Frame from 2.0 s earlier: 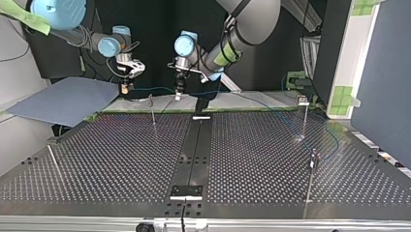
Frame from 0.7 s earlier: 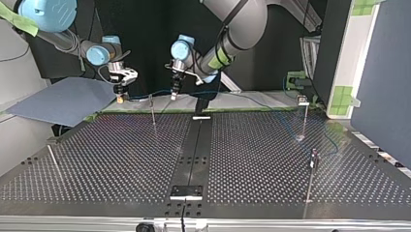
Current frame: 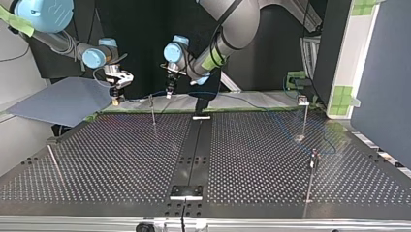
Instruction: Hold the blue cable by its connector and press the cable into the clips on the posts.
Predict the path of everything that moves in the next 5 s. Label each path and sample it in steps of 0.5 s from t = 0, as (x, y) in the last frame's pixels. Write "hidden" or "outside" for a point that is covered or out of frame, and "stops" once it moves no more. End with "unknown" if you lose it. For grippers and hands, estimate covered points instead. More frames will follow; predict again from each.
robot's left gripper: (169, 97) (167, 101) (166, 104) (165, 105) (167, 114) (170, 119) (171, 119) (170, 116) (172, 107) (169, 95) (164, 87)
robot's right gripper: (120, 101) (120, 103) (119, 106) (120, 106) (119, 109) (122, 111) stops

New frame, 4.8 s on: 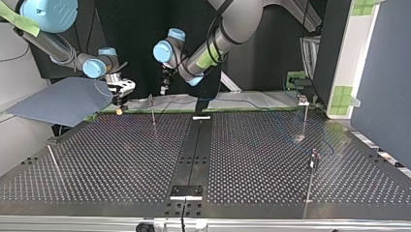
blue cable: (262, 110) (262, 110) (262, 110) (262, 110) (262, 110) (261, 109) (261, 108) (260, 106) (260, 99) stops
robot's left gripper: (165, 91) (162, 86) (157, 84) (157, 86) (157, 87) (159, 88) (161, 90) (164, 91) (167, 90) (175, 80) (175, 80)
robot's right gripper: (124, 110) (123, 109) (124, 109) (124, 109) (125, 109) (124, 107) (124, 98) (127, 89) (129, 81) stops

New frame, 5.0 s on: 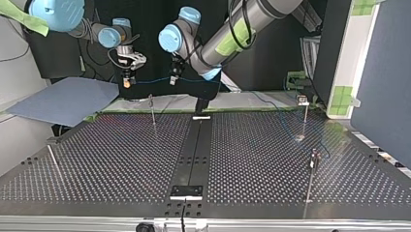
robot's left gripper: (175, 80) (174, 88) (175, 81) (176, 79) (177, 86) (179, 78) (180, 77) (178, 87) (181, 82) (183, 79) (185, 82)
robot's right gripper: (131, 83) (131, 83) (133, 85) (135, 85) (137, 85) stops

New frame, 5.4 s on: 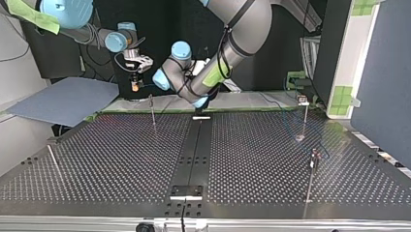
blue cable: (262, 97) (262, 98) (262, 100) (262, 99) (260, 101) (258, 103) (257, 105) (255, 107) (255, 107) (253, 101) (253, 102)
robot's left gripper: (186, 83) (187, 75) (184, 78) (176, 79) (178, 88) (173, 99) (175, 97) (172, 97) (171, 97) (169, 97) (167, 101)
robot's right gripper: (139, 87) (139, 87) (139, 87) (139, 87) (135, 88) (130, 90) (121, 90) (117, 93) (115, 97) (114, 97) (112, 101)

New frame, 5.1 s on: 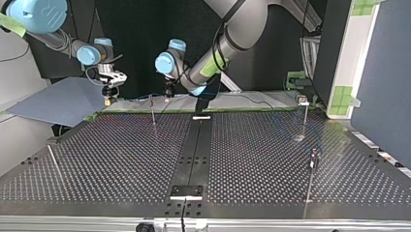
blue cable: (253, 102) (253, 104) (252, 110) (251, 113) (250, 115) (250, 114) (250, 115) (250, 116) (250, 121) (249, 126) (249, 130)
robot's left gripper: (167, 101) (169, 99) (171, 103) (173, 114) (168, 109) (171, 108) (171, 112) (171, 114) (175, 118) (181, 121) (182, 121)
robot's right gripper: (112, 102) (113, 103) (112, 105) (110, 111) (114, 113) (115, 114) (116, 113) (116, 113) (113, 114) (112, 116) (106, 115)

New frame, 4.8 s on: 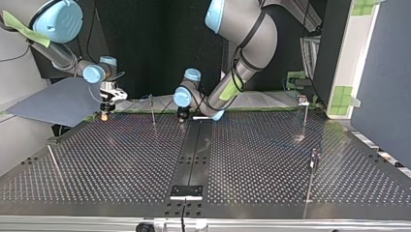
blue cable: (249, 129) (248, 131) (247, 134) (247, 130) (247, 124) (248, 120) (248, 116) (249, 112) stops
robot's left gripper: (182, 121) (183, 121) (186, 122) (181, 116) (174, 110) (154, 94) (152, 88) (153, 91) (151, 96) (152, 91) (155, 91)
robot's right gripper: (109, 116) (102, 114) (98, 109) (96, 106) (99, 107) (104, 109) stops

